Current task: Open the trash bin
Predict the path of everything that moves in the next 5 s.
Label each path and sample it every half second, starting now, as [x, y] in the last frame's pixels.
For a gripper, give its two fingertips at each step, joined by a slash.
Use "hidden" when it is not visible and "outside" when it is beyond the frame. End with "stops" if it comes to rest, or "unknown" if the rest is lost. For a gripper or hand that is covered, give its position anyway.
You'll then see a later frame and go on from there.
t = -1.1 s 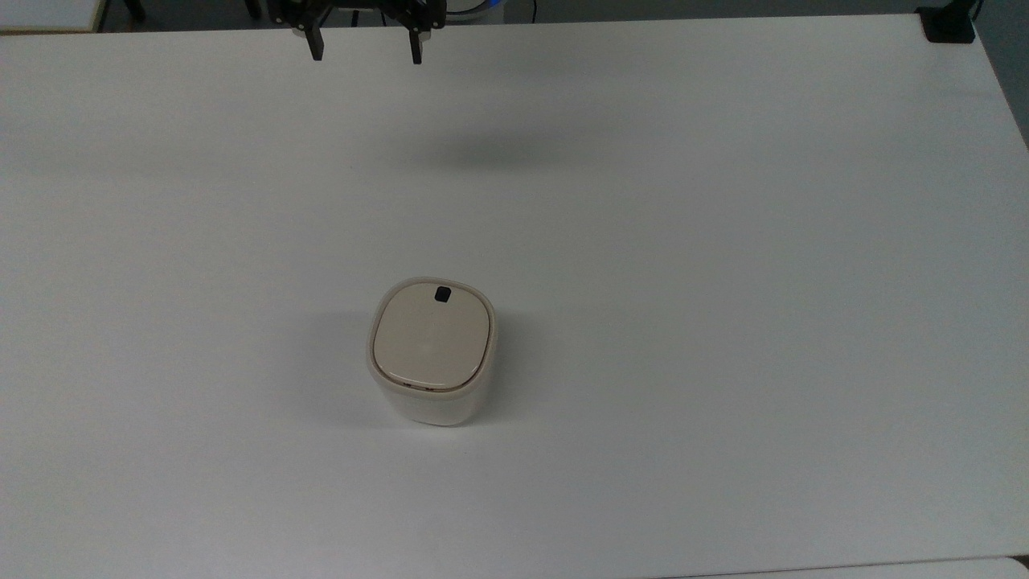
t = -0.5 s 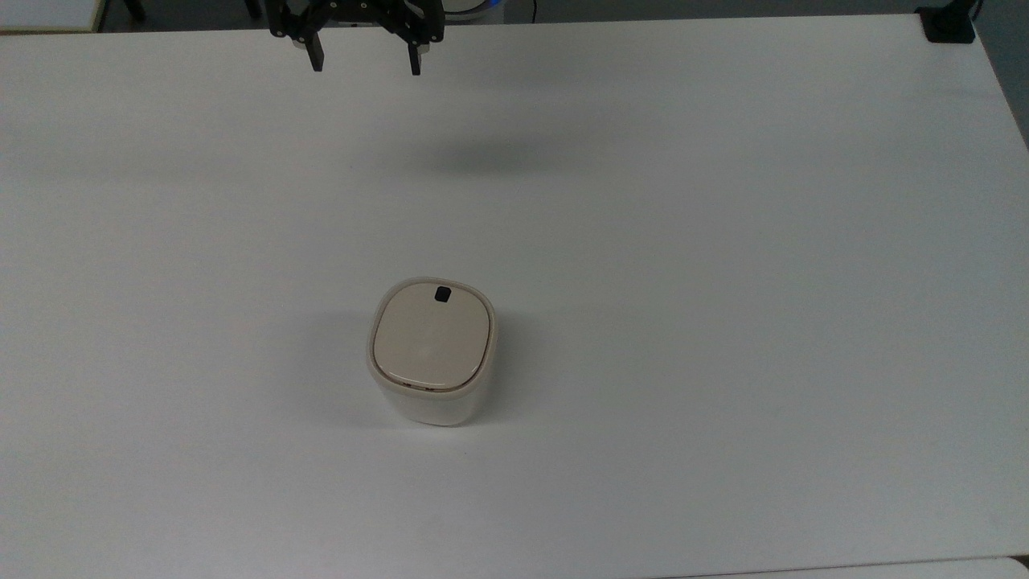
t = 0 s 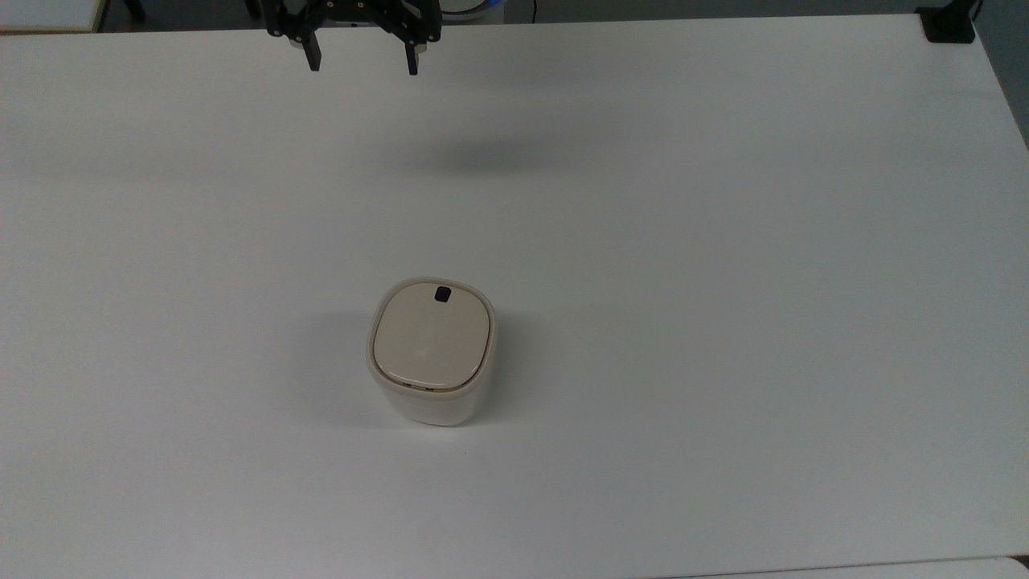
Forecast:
gripper: [323, 68]/[412, 71] [323, 73]/[411, 75] [334, 99]/[420, 101] [356, 150]/[405, 150] [382, 228]/[383, 228] [425, 297]/[426, 297] [438, 310]/[439, 310] [439, 313]/[440, 313] [440, 314]/[441, 314] [440, 314]/[441, 314] [416, 279]/[422, 279]

